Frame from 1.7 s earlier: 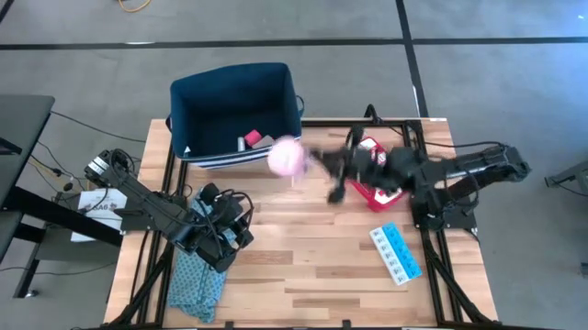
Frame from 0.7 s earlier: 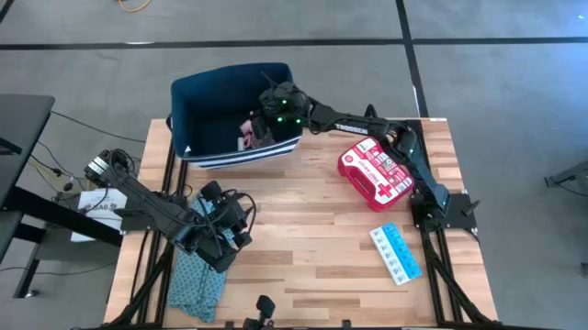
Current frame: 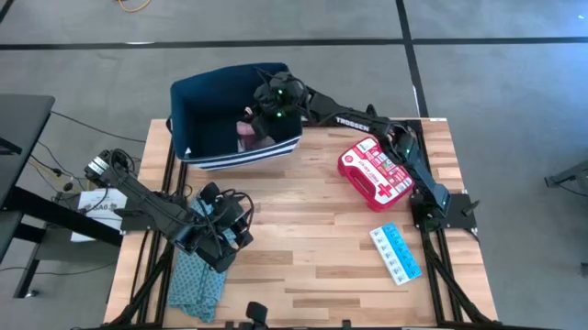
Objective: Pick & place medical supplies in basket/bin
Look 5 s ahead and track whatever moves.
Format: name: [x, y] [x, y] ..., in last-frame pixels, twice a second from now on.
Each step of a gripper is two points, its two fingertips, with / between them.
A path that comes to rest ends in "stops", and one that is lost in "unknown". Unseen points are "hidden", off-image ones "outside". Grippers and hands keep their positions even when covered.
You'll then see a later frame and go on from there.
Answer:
pink roll with loop: [246, 130] [238, 142] stops
blue and white pill organizer: [396, 254] [396, 254] [396, 254] [396, 254] [396, 254] [388, 255] [354, 258] [332, 254] [320, 245] [308, 236] [305, 235]
robot's left gripper: [246, 197]/[253, 207] [245, 199]/[253, 209] [244, 205]/[252, 215] [243, 211]/[250, 221] [247, 221]/[254, 232] [250, 224]/[257, 234] [252, 220]/[258, 231] [258, 224]/[264, 234] [277, 227]/[281, 238] [293, 237]/[295, 242] [295, 241]/[295, 241]
robot's right gripper: [242, 120]/[245, 114] [255, 113]/[259, 102] [333, 180]/[336, 170] [368, 240]/[368, 237] [389, 247]/[389, 247] [384, 252]/[384, 252] [333, 252]/[333, 252] [347, 265]/[347, 265] [308, 240]/[308, 240] [301, 229]/[301, 229] [308, 235]/[308, 231]

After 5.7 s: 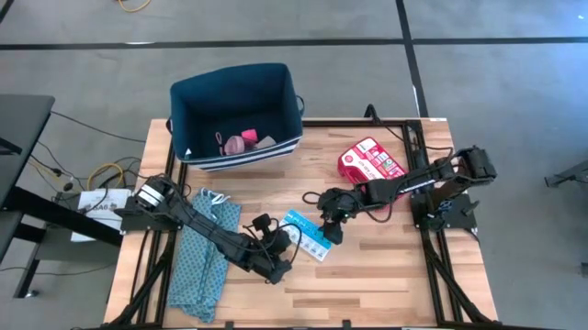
blue and white pill organizer: [305, 235] [308, 232] [304, 236] [301, 240] [294, 225] [281, 188] [268, 151] [270, 146] [272, 140] [297, 202] [327, 281]
robot's left gripper: [288, 235]/[288, 235] [287, 235]/[287, 235] [288, 232]/[288, 232] [292, 231]/[292, 231] [295, 230]/[295, 230] [295, 223]/[295, 223] [273, 159]/[273, 159] [259, 101]/[259, 101] [247, 104]/[247, 104] [207, 103]/[207, 103] [223, 129]/[223, 129]
robot's right gripper: [318, 230]/[321, 219] [317, 234]/[320, 223] [311, 242]/[313, 234] [307, 251]/[308, 242] [303, 250]/[304, 241] [296, 249]/[294, 239] [278, 170]/[272, 154] [244, 81]/[240, 71] [239, 91]/[232, 86] [236, 98]/[231, 92] [242, 119]/[233, 114]

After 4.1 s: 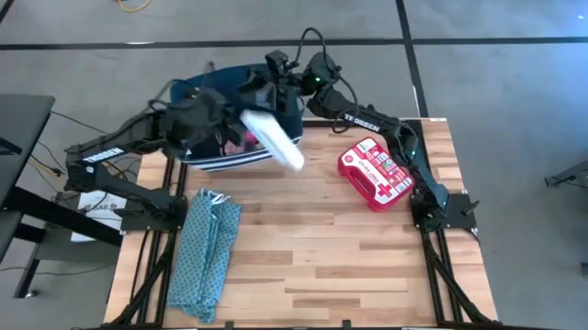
blue and white pill organizer: [273, 139] [303, 218] [333, 297] [337, 307] [337, 307] [337, 307] [337, 307] [337, 307] [337, 307] [337, 308] [322, 277]
robot's left gripper: [241, 102]/[241, 102] [205, 107]/[205, 107] [227, 136]/[227, 136] [250, 196]/[250, 196] [271, 237]/[271, 237] [275, 256]/[275, 256] [279, 253]/[279, 253] stops
robot's right gripper: [242, 94]/[234, 89] [237, 102]/[231, 96] [245, 120]/[236, 115] [284, 154]/[278, 142] [324, 219]/[321, 202] [360, 287]/[353, 271] [360, 319]/[352, 304] [344, 310]/[341, 295] [344, 317]/[343, 312] [340, 319]/[340, 319] [328, 293]/[328, 293]

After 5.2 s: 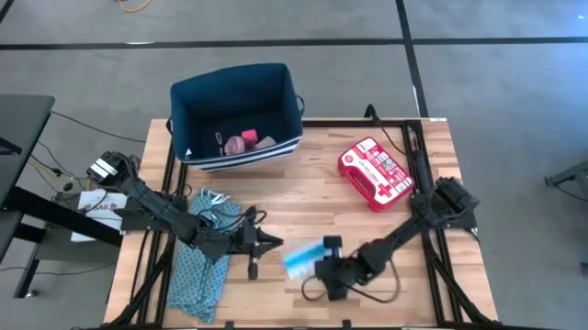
blue and white pill organizer: [312, 257] [302, 205] [300, 194] [300, 194] [300, 194] [300, 195] [296, 200] [290, 207] stops
robot's left gripper: [283, 243]/[283, 244] [282, 228]/[283, 229] [280, 214]/[281, 215] [285, 217]/[285, 218] [284, 216]/[285, 217] [284, 218]/[285, 219] [286, 221]/[287, 222] [276, 212]/[277, 213] [286, 210]/[286, 210] stops
robot's right gripper: [320, 268]/[320, 268] [317, 252]/[317, 252] [320, 223]/[320, 223] [314, 207]/[314, 207] [313, 185]/[313, 185] [309, 179]/[309, 179] [302, 195]/[302, 195] [297, 206]/[297, 206] [321, 185]/[321, 185] [342, 193]/[342, 193] [329, 198]/[330, 196]

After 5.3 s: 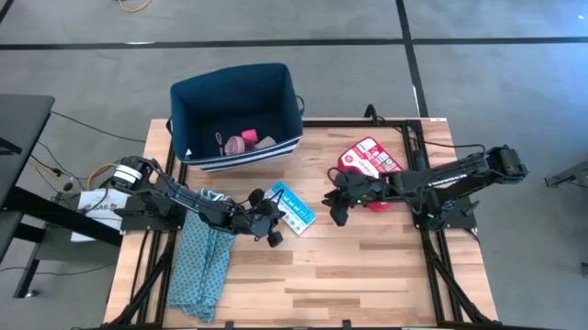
blue and white pill organizer: [289, 208] [289, 208] [290, 208] [290, 207] [290, 207] [292, 208] [294, 209] [293, 215] [291, 218] stops
robot's left gripper: [286, 213]/[286, 213] [286, 214]/[286, 214] [286, 216]/[286, 216] [279, 213]/[279, 213] [278, 208]/[278, 208] [280, 210]/[280, 210] [277, 212]/[277, 212] [277, 219]/[277, 219] [275, 222]/[275, 222] [276, 224]/[276, 224] [279, 225]/[279, 225]
robot's right gripper: [322, 201]/[324, 196] [316, 192]/[319, 186] [310, 214]/[312, 208] [305, 211]/[309, 204] [308, 204]/[312, 198] [299, 207]/[303, 201] [297, 212]/[302, 206] [299, 218]/[304, 213] [298, 223]/[302, 218] [292, 227]/[296, 222] [294, 229]/[298, 223]

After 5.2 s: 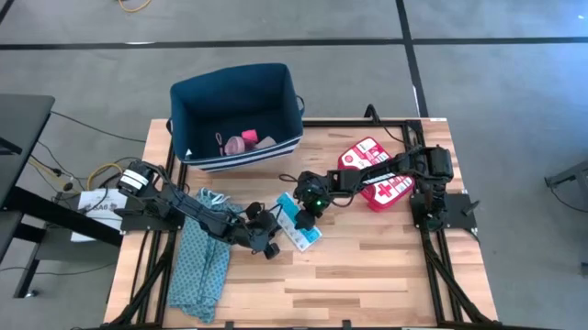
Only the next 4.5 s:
blue and white pill organizer: [296, 222] [300, 224] [279, 220] [259, 215] [239, 148] [252, 95] [250, 118] [266, 133] stops
robot's left gripper: [282, 226]/[282, 226] [287, 223]/[287, 223] [291, 236]/[291, 236] [272, 228]/[272, 228] [235, 226]/[235, 226] [235, 225]/[235, 225] [236, 224]/[236, 224] [237, 221]/[237, 221] stops
robot's right gripper: [295, 229]/[299, 223] [296, 229]/[299, 224] [293, 229]/[295, 224] [263, 225]/[262, 218] [243, 161]/[244, 153] [255, 101]/[259, 95] [250, 124]/[254, 117] [251, 129]/[255, 118] [245, 119]/[250, 105] [303, 158]/[308, 145]

